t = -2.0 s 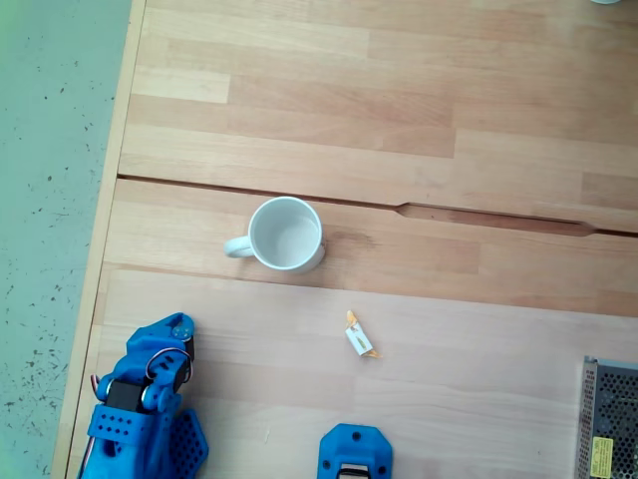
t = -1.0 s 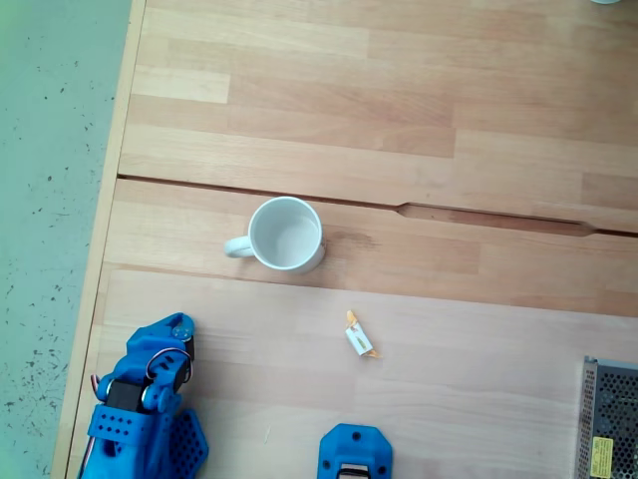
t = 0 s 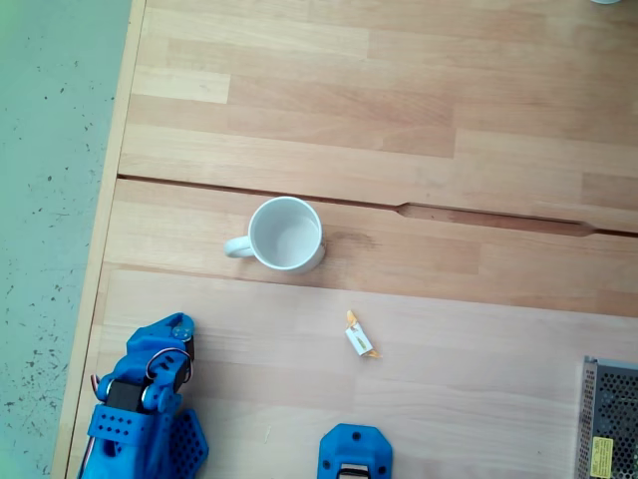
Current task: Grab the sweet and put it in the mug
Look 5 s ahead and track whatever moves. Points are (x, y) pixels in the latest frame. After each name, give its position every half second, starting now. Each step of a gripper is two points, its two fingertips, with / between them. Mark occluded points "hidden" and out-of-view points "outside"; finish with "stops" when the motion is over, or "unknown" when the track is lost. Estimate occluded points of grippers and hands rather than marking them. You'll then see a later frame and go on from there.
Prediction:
blue robot gripper: (179, 352)/(185, 350) (179, 352)/(185, 350) (179, 353)/(185, 351) (176, 359)/(182, 357) (170, 369)/(177, 367) (174, 375)/(181, 374) (219, 368)/(226, 368) (260, 366)/(267, 366) (287, 379)/(294, 379) (294, 378)/(301, 376) (312, 371)/(319, 368)

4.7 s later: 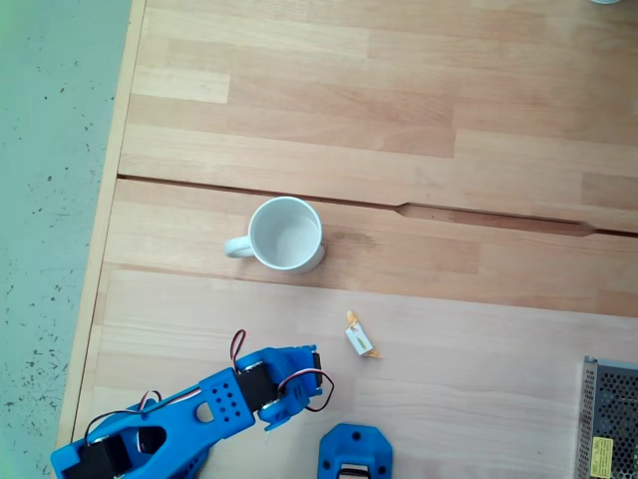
blue robot gripper: (297, 378)/(304, 375) (323, 366)/(330, 363) (338, 358)/(345, 355) (339, 357)/(346, 354) (341, 365)/(348, 362) (346, 359)/(354, 356) (356, 353)/(365, 350) (354, 354)/(384, 349) (352, 352)/(397, 345) (350, 343)/(388, 333) (350, 343)/(382, 334)

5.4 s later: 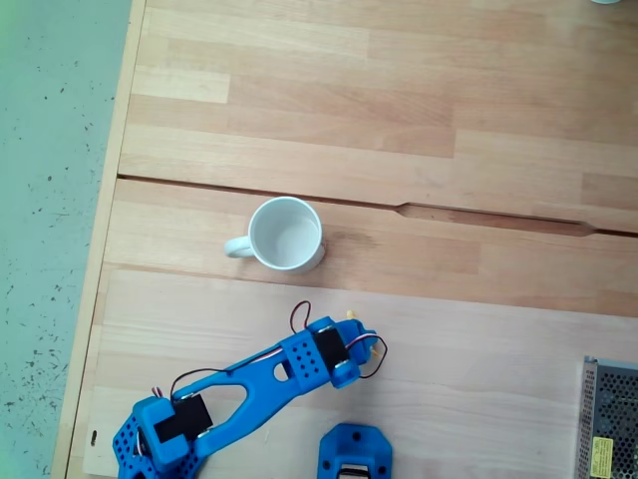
white and gold wrapped sweet: (360, 337) (362, 337) (353, 340) (347, 341) (347, 341) (333, 334) (308, 275) (285, 246) (295, 229) (282, 220) (285, 230)
blue robot gripper: (351, 343)/(372, 337) (354, 342)/(368, 337) (345, 344)/(359, 339) (339, 345)/(353, 340) (339, 344)/(354, 341) (326, 335)/(341, 336) (301, 274)/(316, 279) (278, 245)/(293, 250) (288, 228)/(303, 232) (275, 220)/(290, 223) (271, 218)/(296, 223)

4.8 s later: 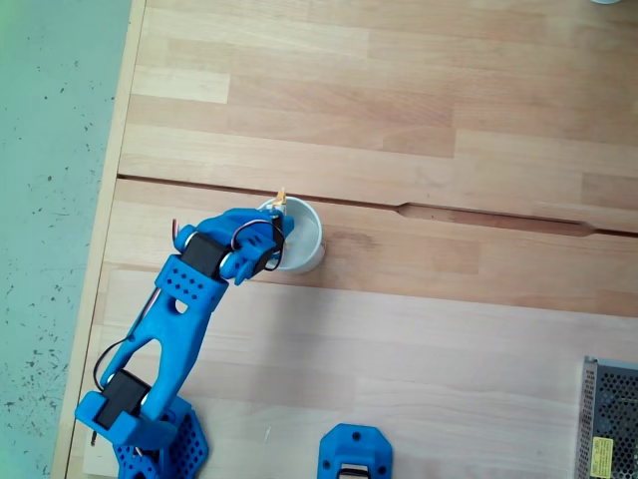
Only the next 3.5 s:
white and gold wrapped sweet: (277, 217) (292, 242) stops
blue robot gripper: (270, 217)/(285, 220) (269, 224)/(302, 230) (255, 250)/(274, 253) (233, 302)/(247, 305) (214, 340)/(224, 342) (202, 363)/(210, 364) (197, 375)/(204, 375) (197, 375)/(204, 375)

